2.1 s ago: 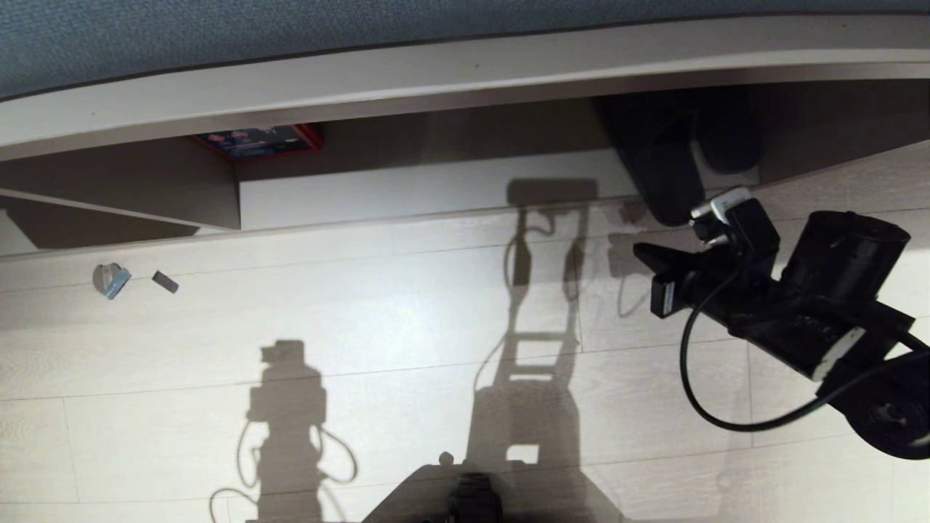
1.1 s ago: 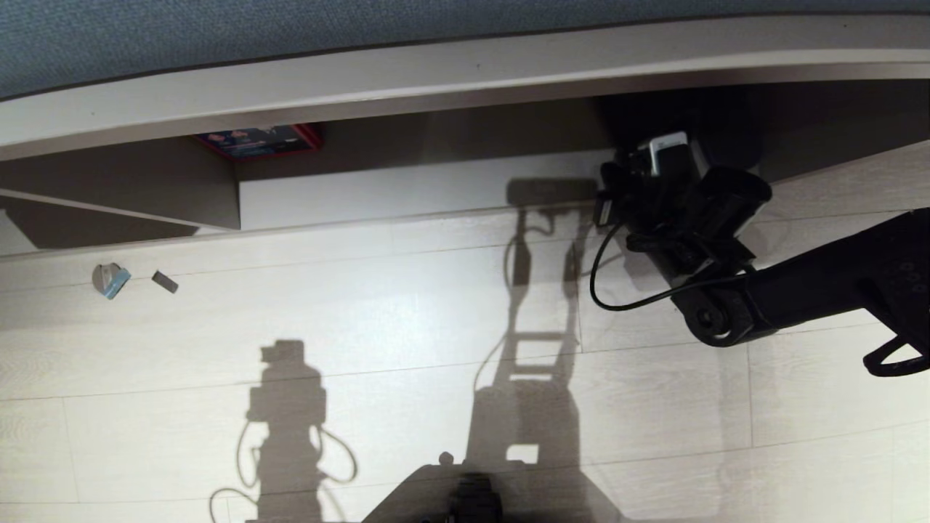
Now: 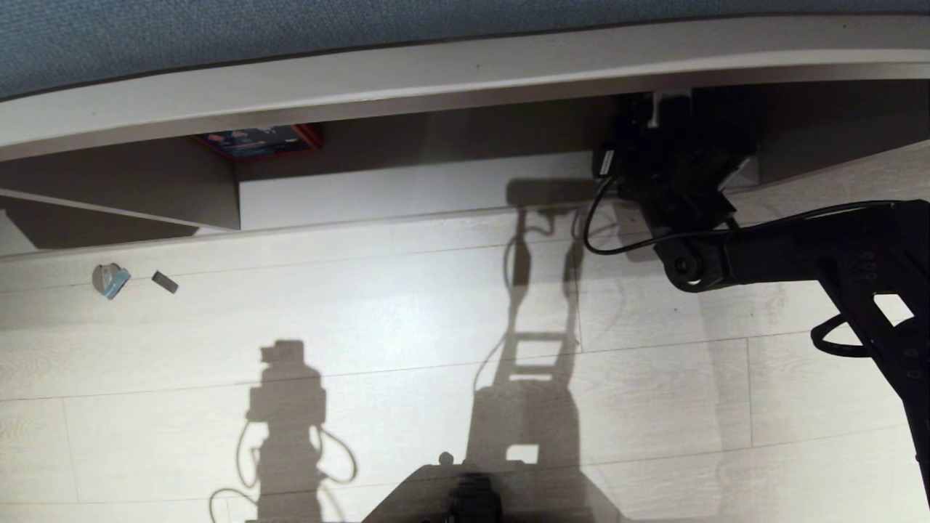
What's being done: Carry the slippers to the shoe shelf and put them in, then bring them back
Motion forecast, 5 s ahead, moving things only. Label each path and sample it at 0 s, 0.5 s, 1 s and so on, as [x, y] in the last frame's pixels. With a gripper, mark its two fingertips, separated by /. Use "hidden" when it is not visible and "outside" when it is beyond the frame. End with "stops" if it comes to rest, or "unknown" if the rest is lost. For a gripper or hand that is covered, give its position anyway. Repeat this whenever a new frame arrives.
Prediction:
pair of grey slippers: [677, 122] [680, 122] [683, 122] [683, 122] [683, 122] [683, 122] [683, 122] [683, 122] [683, 126] [686, 142] [689, 162]
robot's right gripper: [617, 116]/[619, 116] [606, 122]/[608, 122] [642, 119]/[648, 117] [673, 122]/[730, 105] [686, 117]/[759, 98] [680, 95]/[756, 80] [672, 84]/[745, 74] [664, 95]/[730, 89] [662, 116]/[708, 111] [667, 162]/[697, 157] [687, 191]/[718, 185]

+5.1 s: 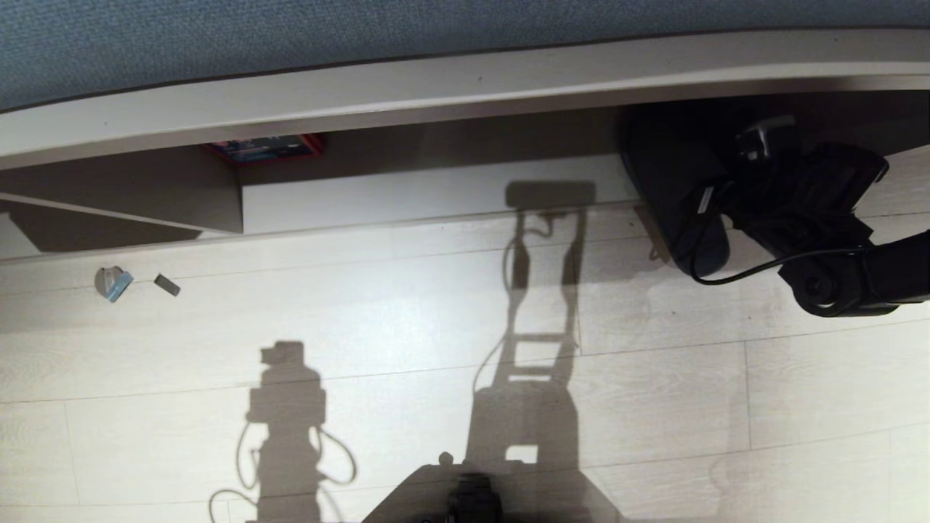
pair of grey slippers: [690, 167] [696, 149] [688, 153] [693, 152] [700, 150] [704, 147] [702, 145] [708, 149] [705, 149] [690, 149] [677, 148]
robot's right gripper: [689, 187]/[720, 181] [712, 125]/[714, 124] [699, 131]/[701, 131] [706, 130]/[708, 129] [722, 105]/[725, 105] [719, 106]/[722, 106] [719, 101]/[722, 101] [729, 113]/[732, 113] [723, 108]/[726, 108] [695, 112]/[698, 112] [666, 123]/[712, 122]

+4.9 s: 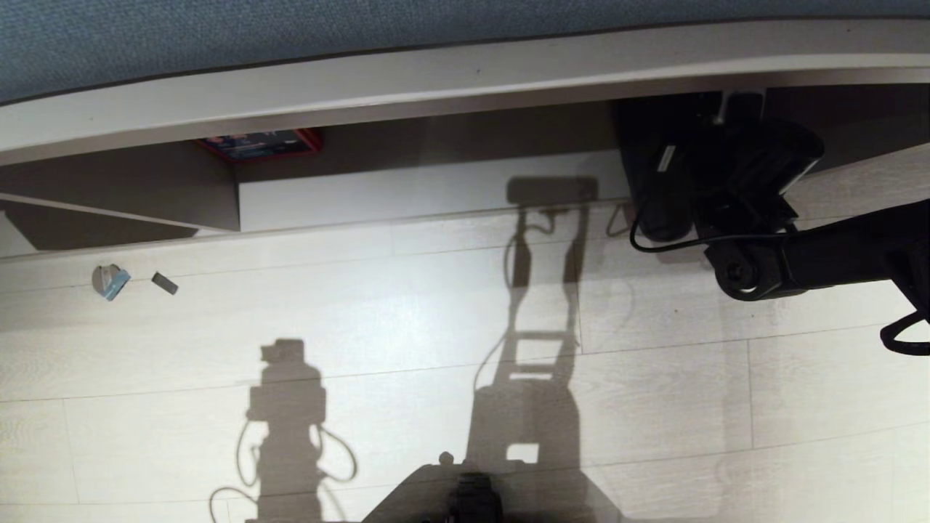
pair of grey slippers: [677, 148] [675, 148] [673, 148] [674, 147] [675, 146] [676, 143] [676, 138] [678, 134] [682, 143] [685, 152] [696, 176]
robot's right gripper: [668, 123]/[710, 122] [654, 131]/[718, 128] [665, 122]/[741, 117] [656, 136]/[729, 124] [656, 121]/[728, 102] [653, 103]/[726, 81] [650, 98]/[721, 75] [663, 96]/[704, 83] [683, 93]/[685, 92] [683, 111]/[685, 110] [688, 142]/[691, 142]

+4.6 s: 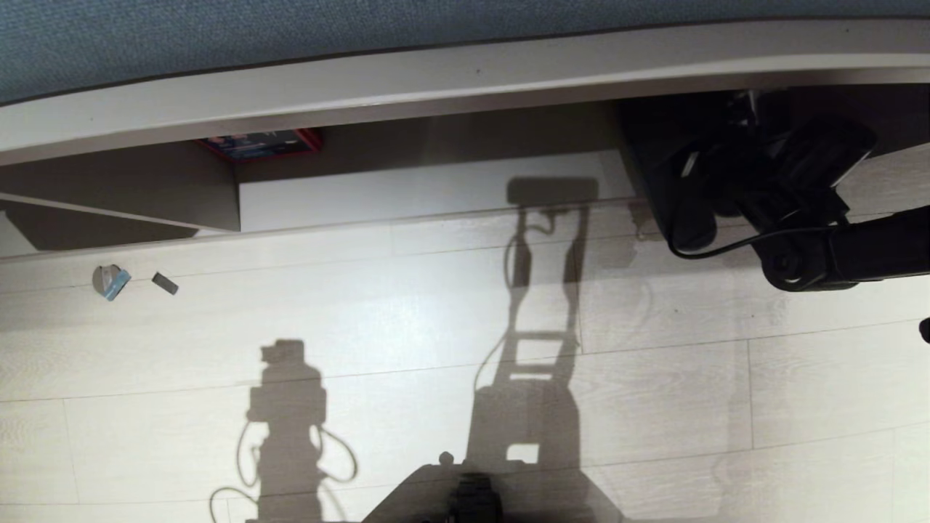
pair of grey slippers: [686, 154] [698, 181] [756, 251] [825, 323] [918, 291] [904, 414] [887, 478] [879, 482] stops
robot's right gripper: [682, 119]/[684, 118] [689, 153]/[692, 152] [702, 222]/[705, 221] [779, 284]/[782, 283] outside outside outside stops

